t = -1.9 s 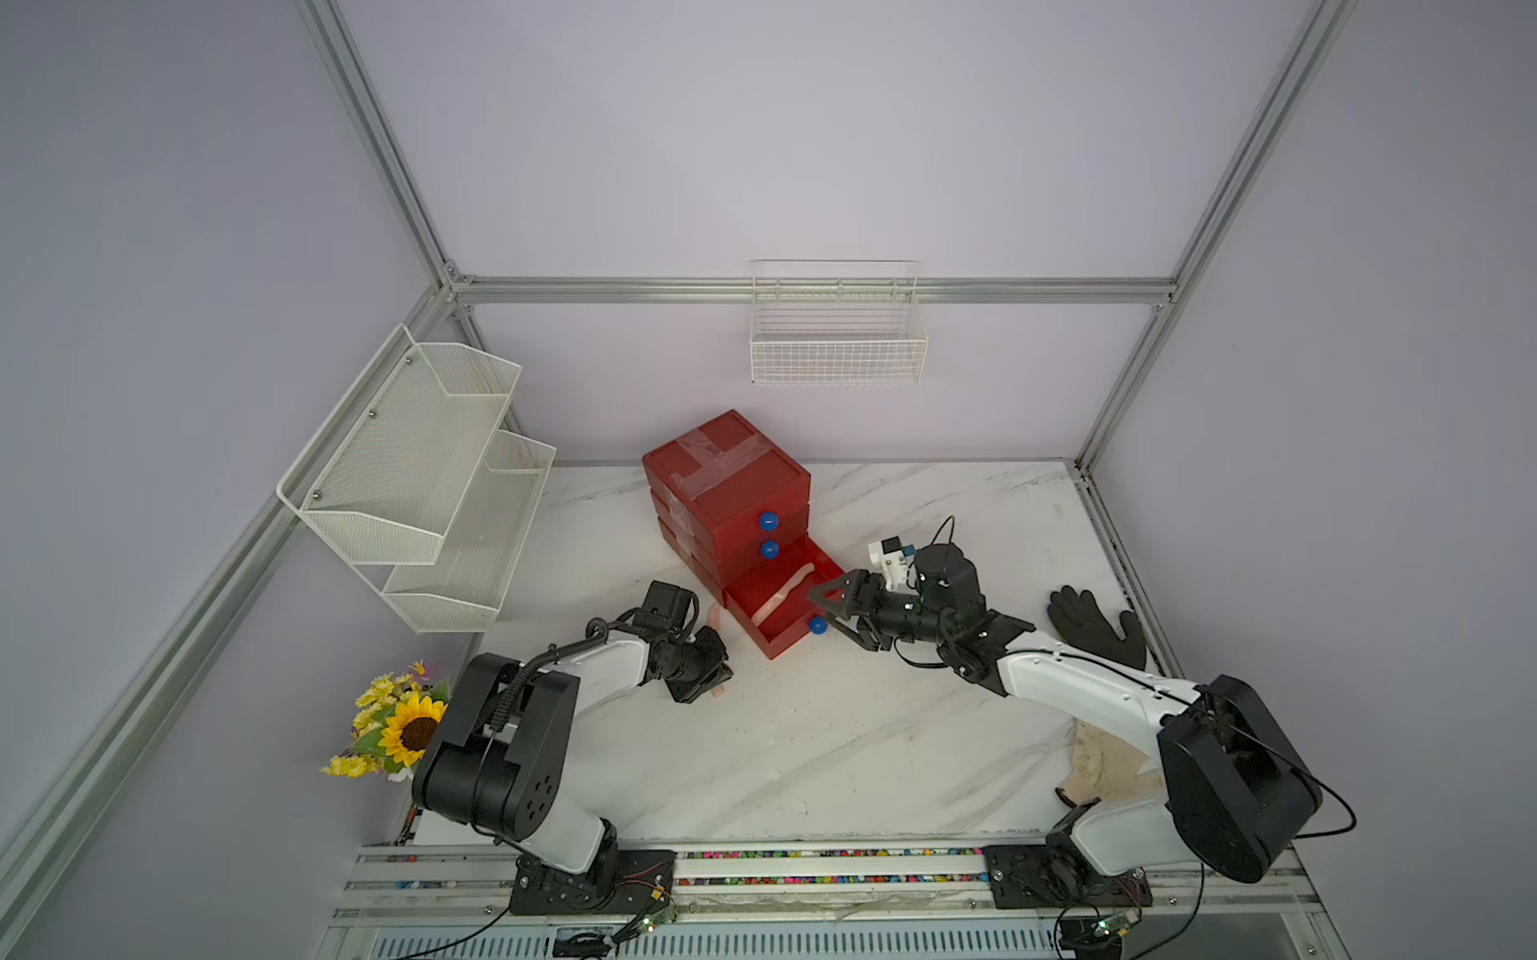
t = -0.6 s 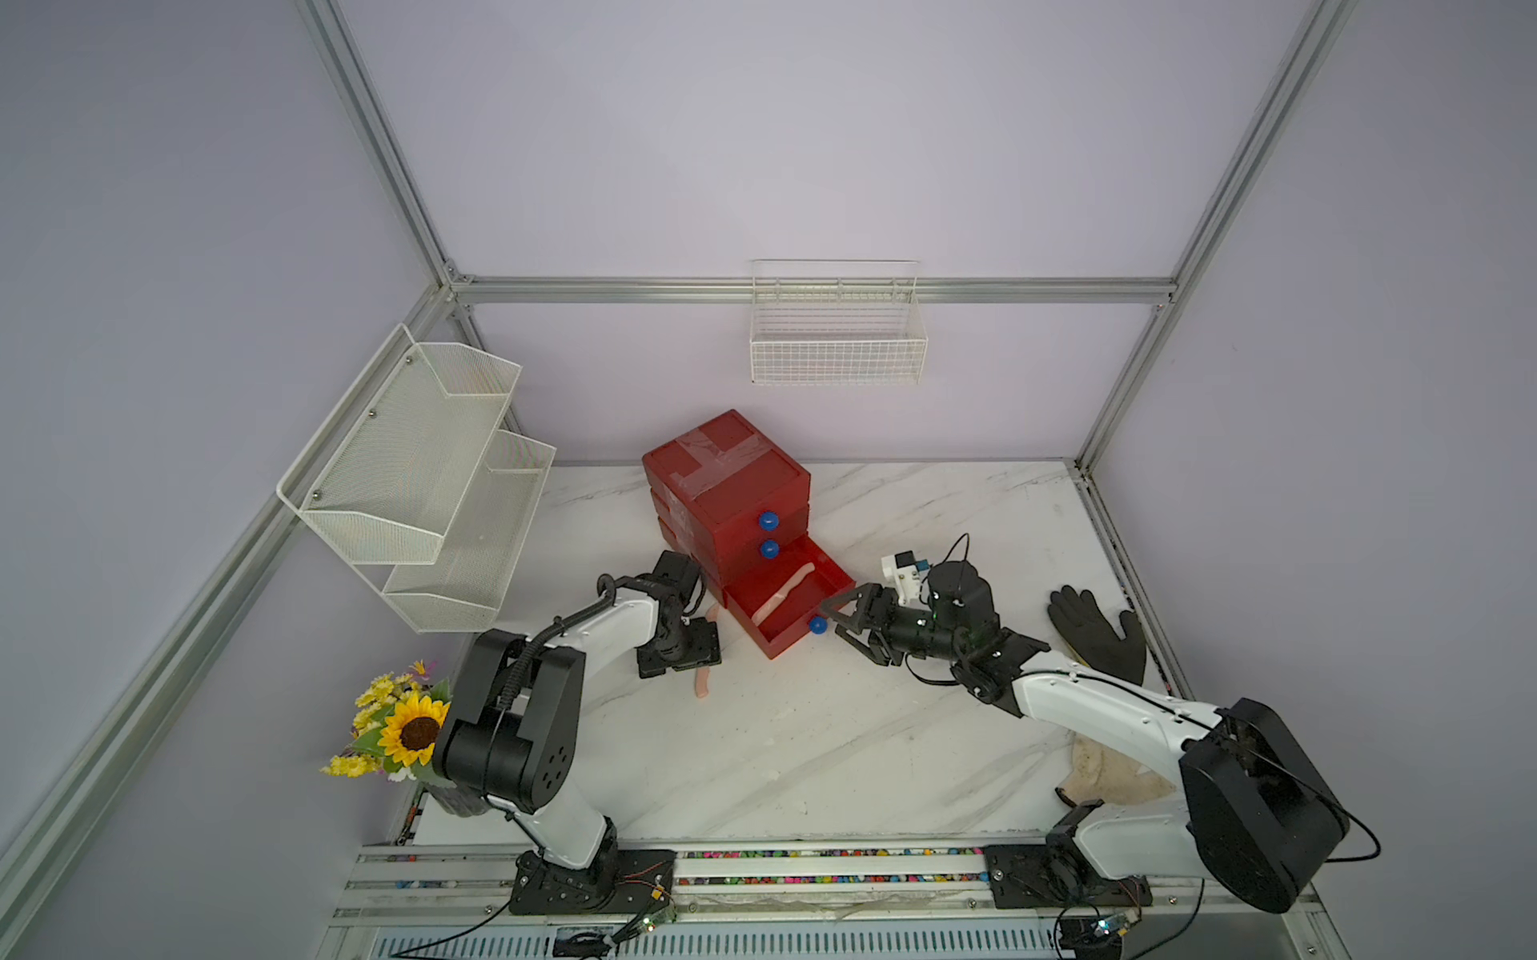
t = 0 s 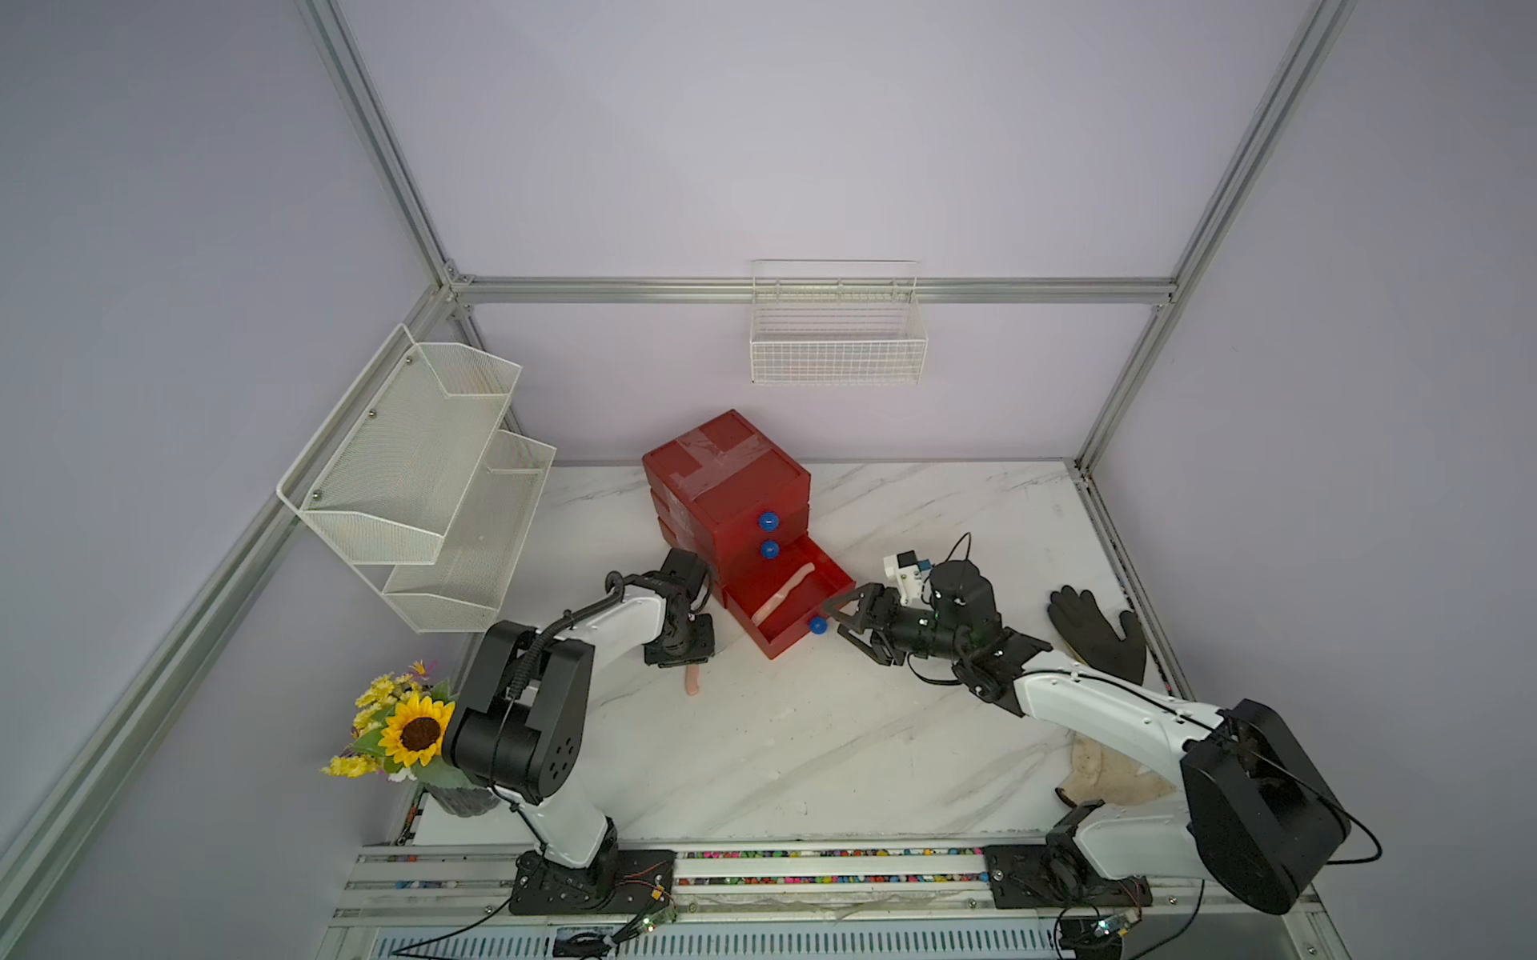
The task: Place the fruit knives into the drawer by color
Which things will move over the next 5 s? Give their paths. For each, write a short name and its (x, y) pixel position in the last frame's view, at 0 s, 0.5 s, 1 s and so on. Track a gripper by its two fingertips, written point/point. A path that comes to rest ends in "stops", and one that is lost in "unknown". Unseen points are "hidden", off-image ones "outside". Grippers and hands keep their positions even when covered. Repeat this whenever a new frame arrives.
pink fruit knife: (696, 648) (694, 648) (690, 660) (720, 657) (691, 690) (682, 698) (682, 698) (678, 701) (680, 701) (690, 697) (726, 680)
robot's left gripper: (684, 660)/(702, 657) (692, 658)/(698, 657) (688, 672)/(695, 671) (713, 661)/(720, 661) (732, 660)/(747, 658) (653, 714)/(716, 692) (658, 728)/(703, 696) (664, 726)/(691, 702) (674, 718)/(680, 712) (682, 708)/(690, 704) (736, 692)/(744, 691)
robot's right gripper: (825, 604)/(840, 628) (823, 606)/(839, 630) (824, 608)/(839, 631) (797, 628)/(813, 652) (756, 604)/(770, 625) (764, 623)/(780, 644) (773, 626)/(789, 646) (789, 625)/(804, 646) (790, 624)/(805, 646) (790, 624)/(805, 646) (770, 622)/(785, 644)

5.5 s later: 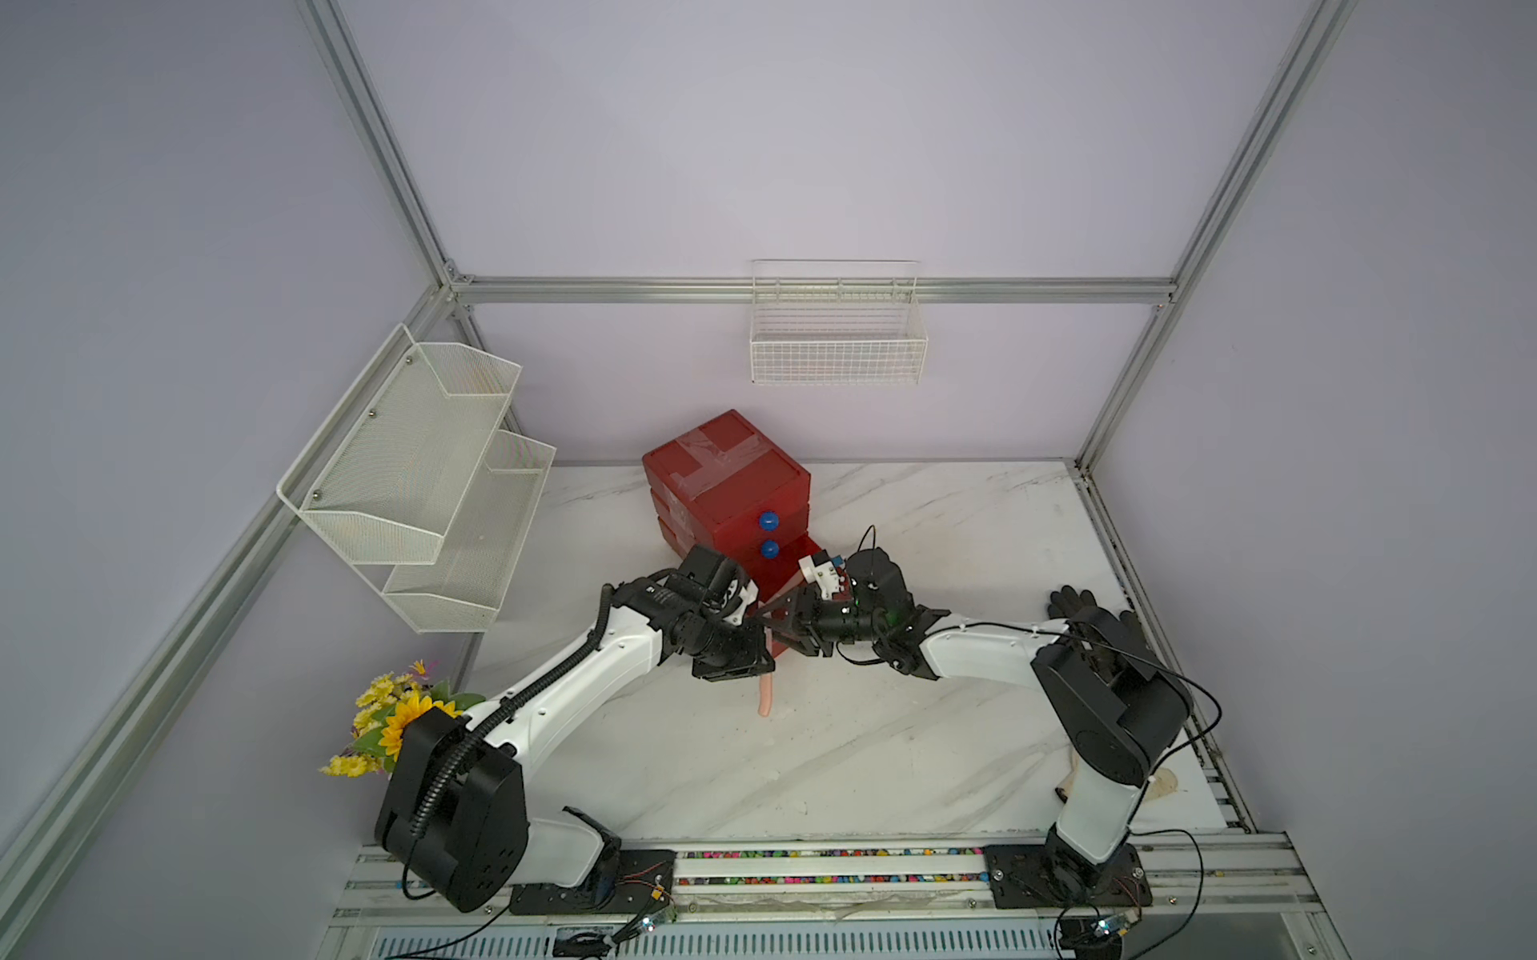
pink fruit knife: (768, 660) (777, 638) (793, 611) (795, 602) (793, 604) (789, 602) (788, 600) (786, 597) (765, 575) hidden hidden
pink fruit knife: (783, 593) (783, 593) (783, 593) (783, 593) (783, 593) (781, 590) (780, 588) (778, 585) (757, 567) hidden hidden
red drawer with blue knob: (788, 598) (788, 598) (788, 598) (788, 598) (788, 598) (783, 593) (780, 590) (779, 588) (759, 567) (740, 548) (733, 542)
robot's left gripper: (765, 668)/(773, 667) (756, 650)/(809, 640) (733, 624)/(792, 620) (729, 615)/(788, 609) (756, 509)/(784, 502) (766, 499)/(767, 499) (737, 460)/(739, 459) (734, 472)/(736, 471) (738, 473)/(740, 473) (742, 475)/(743, 475) (708, 473)/(729, 468)
robot's right gripper: (753, 616)/(765, 631) (761, 616)/(762, 618) (803, 571)/(804, 574) (809, 545)/(814, 568) (839, 586)/(840, 589) (837, 609)/(838, 611) (832, 602)/(833, 603) (829, 602)/(829, 603) (792, 575)/(792, 577) (768, 556)/(768, 558) (783, 512)/(782, 536)

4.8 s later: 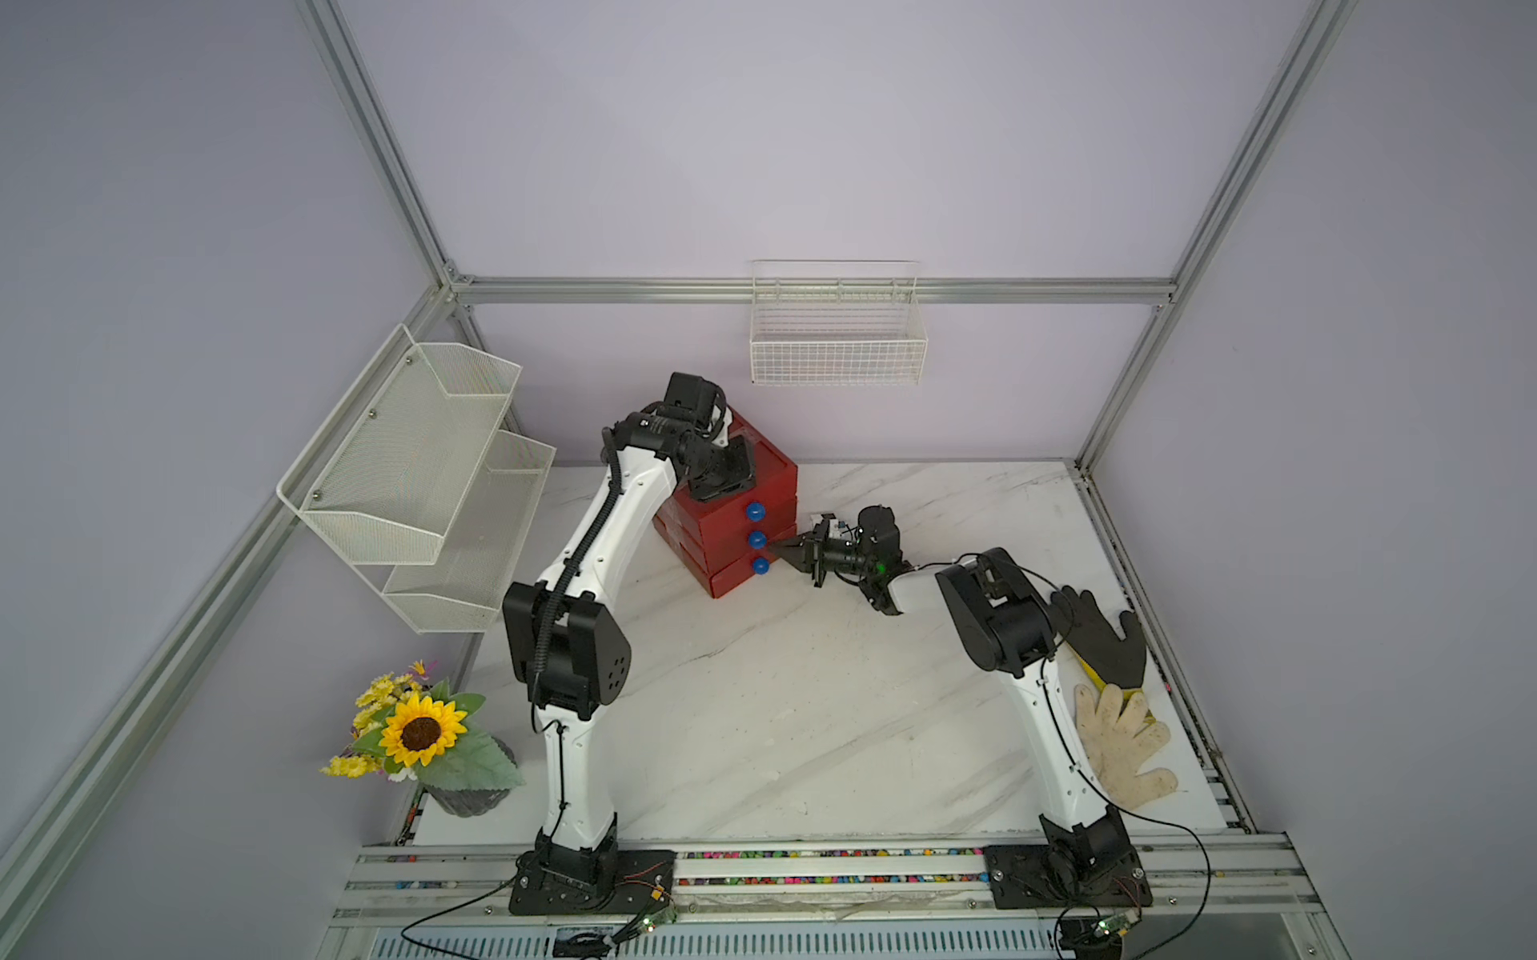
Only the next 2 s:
robot's left gripper: (753, 479)/(755, 479) (554, 513)/(630, 494) (562, 628)/(626, 616) (577, 613)/(637, 606) (580, 594)/(640, 588)
robot's right gripper: (767, 546)/(767, 548) (883, 445)/(890, 487) (1017, 576)/(1067, 606) (1021, 565)/(1078, 584) (1022, 556)/(1081, 573)

